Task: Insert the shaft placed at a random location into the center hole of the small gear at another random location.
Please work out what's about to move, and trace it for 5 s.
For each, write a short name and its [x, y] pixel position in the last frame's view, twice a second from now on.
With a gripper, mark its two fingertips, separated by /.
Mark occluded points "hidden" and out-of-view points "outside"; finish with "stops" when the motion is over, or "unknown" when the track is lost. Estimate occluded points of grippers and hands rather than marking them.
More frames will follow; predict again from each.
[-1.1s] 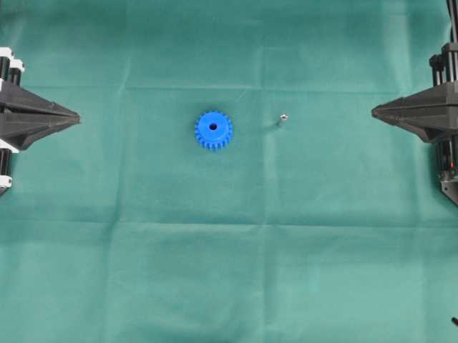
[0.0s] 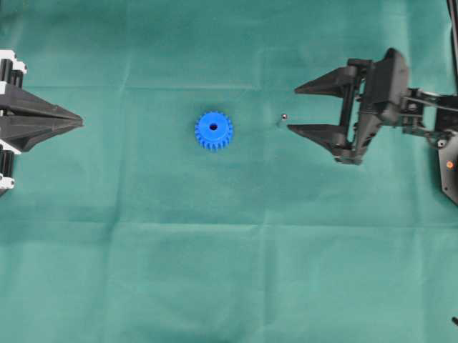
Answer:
small metal shaft: [282, 121] [282, 121] [282, 121] [284, 117] [285, 113] [276, 111] [235, 113] [210, 114] stops
robot's right gripper: [284, 128]/[291, 87] [273, 135]/[281, 97] [274, 122]/[277, 108] [275, 117]/[276, 112] [280, 108]/[281, 102] [274, 107]/[275, 101] [222, 111]/[223, 105] [199, 113]/[200, 107] [200, 116]/[201, 111] [199, 116]/[200, 110] [199, 112]/[200, 106]

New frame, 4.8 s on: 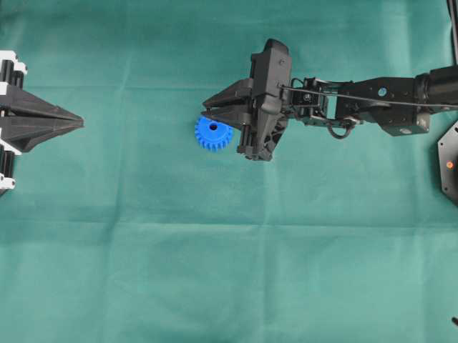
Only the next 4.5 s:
small metal shaft: [209, 114] [210, 118] [210, 121] [210, 121] [211, 123] [213, 125] [214, 127] stops
robot's right gripper: [198, 111]/[199, 105] [200, 117]/[201, 111] [200, 119]/[201, 113] [200, 119]/[201, 113] [200, 116]/[201, 110] [202, 121]/[202, 115] [204, 125]/[205, 120] [203, 129]/[206, 116] [201, 140]/[207, 105] [202, 134]/[208, 97]

